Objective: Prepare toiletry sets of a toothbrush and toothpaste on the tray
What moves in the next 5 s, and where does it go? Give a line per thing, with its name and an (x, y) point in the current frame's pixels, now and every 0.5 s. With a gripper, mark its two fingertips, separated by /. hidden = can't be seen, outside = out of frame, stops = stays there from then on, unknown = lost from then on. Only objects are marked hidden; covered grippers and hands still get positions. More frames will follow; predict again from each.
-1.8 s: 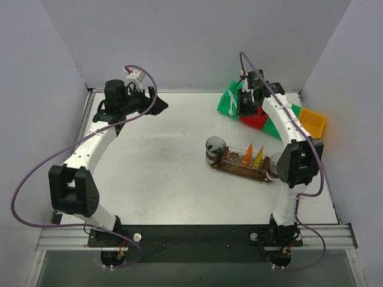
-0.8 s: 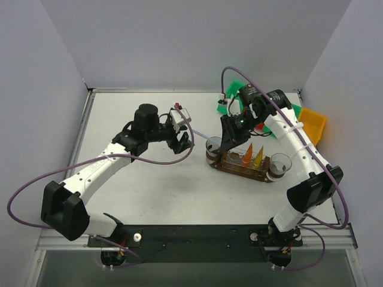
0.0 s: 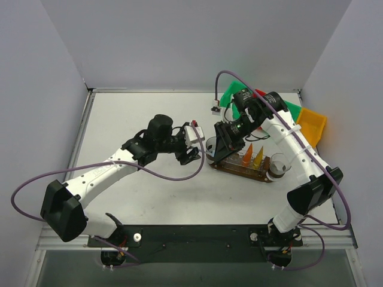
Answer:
blue toothbrush: (203, 152) (202, 156) (201, 158) (201, 152) (201, 144) (202, 143) (202, 143) (210, 141) (231, 138) (245, 139) (242, 142)
left gripper: (200, 157)/(193, 143) (200, 159)/(196, 151) (200, 159)/(199, 155) (199, 156)/(197, 154) (197, 151)/(196, 149) (199, 151)/(197, 148) (200, 153)/(197, 147) (201, 152)/(192, 138) (192, 139)/(181, 124) (182, 129)/(172, 117) (181, 129)/(172, 116)
right gripper: (214, 161)/(215, 158) (212, 160)/(214, 157) (210, 158)/(211, 152) (208, 150)/(211, 139) (208, 141)/(213, 131) (205, 138)/(208, 133) (206, 138)/(208, 135) (215, 134)/(216, 132) (235, 132)/(237, 130) (246, 134)/(249, 132) (243, 136)/(246, 134)

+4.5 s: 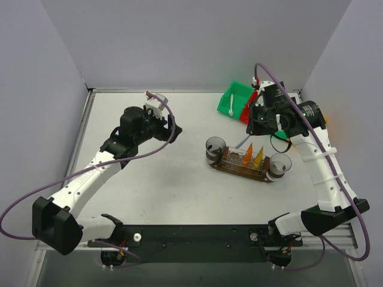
blue toothbrush: (245, 139) (243, 142) (240, 144) (237, 147) (236, 147) stops
right gripper: (247, 133)/(250, 132) (243, 136)/(246, 134) (240, 138)/(243, 136) (236, 140)/(239, 139) (234, 141)/(238, 140) (234, 141)/(237, 139) (233, 140)/(236, 139) stops

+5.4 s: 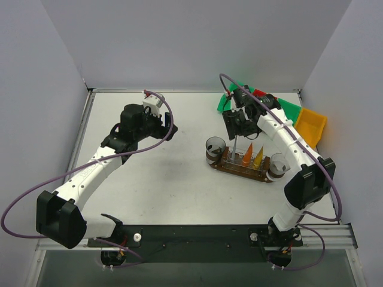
white toothbrush: (231, 105) (231, 105) (231, 105) (231, 105) (231, 104) (232, 103) (233, 103) (234, 102) (237, 99) (238, 88) (233, 87)
left gripper: (178, 128)/(170, 115) (172, 124)/(165, 110) (163, 118)/(156, 104) (159, 117)/(151, 102) (159, 117)/(152, 102) (159, 117)/(152, 102) (159, 117)/(152, 102) (160, 116)/(152, 101) (159, 114)/(151, 100) (167, 112)/(156, 99) (179, 116)/(166, 103)
right gripper: (230, 140)/(239, 136) (231, 119)/(241, 118) (228, 111)/(238, 113) (228, 112)/(236, 114) (229, 112)/(236, 115) (229, 112)/(235, 114) (230, 112)/(234, 113) (231, 112)/(234, 113) (233, 109)/(236, 109) (235, 102)/(237, 101) (233, 105)/(235, 104)

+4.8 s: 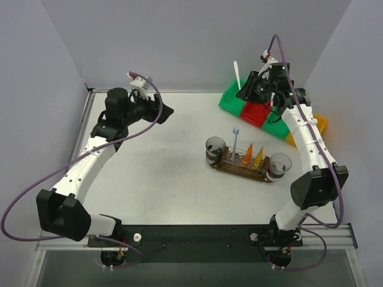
white toothbrush: (238, 79) (223, 104) (212, 143) (209, 149) (207, 155) (205, 146) (203, 138) stops
left gripper: (174, 111)/(160, 98) (188, 125)/(176, 112) (197, 149)/(184, 129) (199, 152)/(189, 137) (200, 155)/(194, 145) (199, 153)/(195, 146) stops
right gripper: (236, 96)/(238, 95) (228, 123)/(230, 121) (223, 157)/(225, 154) (220, 161)/(222, 157) (217, 164)/(219, 160) (217, 152)/(221, 146) (217, 139)/(224, 130) (212, 126)/(219, 117) (206, 127)/(212, 119) (205, 131)/(209, 125) (208, 131)/(210, 129)

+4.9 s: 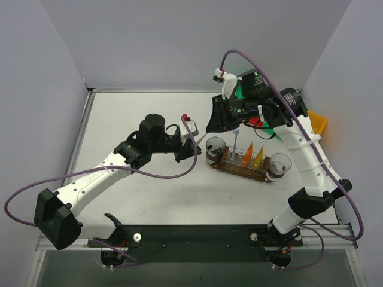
white toothbrush: (202, 138) (212, 142) (233, 148) (246, 151) (244, 152) (243, 153) (243, 154) (242, 155) stops
left gripper: (201, 152)/(197, 147) (201, 151)/(192, 135) (196, 141)/(184, 126) (192, 132)/(179, 119) (191, 129)/(177, 117) stops
right gripper: (206, 131)/(208, 129) (219, 133)/(221, 130) (241, 144)/(242, 141) (254, 150)/(253, 147) (252, 151)/(252, 148) (249, 152)/(249, 148) (247, 153)/(247, 149) (245, 154)/(245, 150) (243, 155)/(243, 151) stops

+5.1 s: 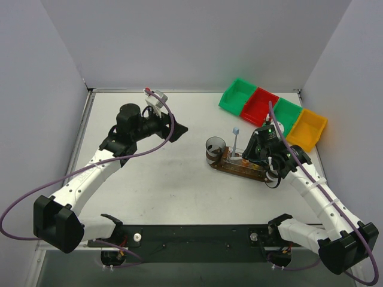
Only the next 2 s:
left gripper: (188, 129)/(175, 117) (188, 129)/(175, 117) (187, 128)/(174, 116) (183, 125)/(170, 112) (174, 119)/(161, 106)
right gripper: (242, 157)/(242, 154) (241, 157)/(244, 154) (243, 155)/(250, 157) (253, 146)/(263, 150) (269, 141)/(279, 146)

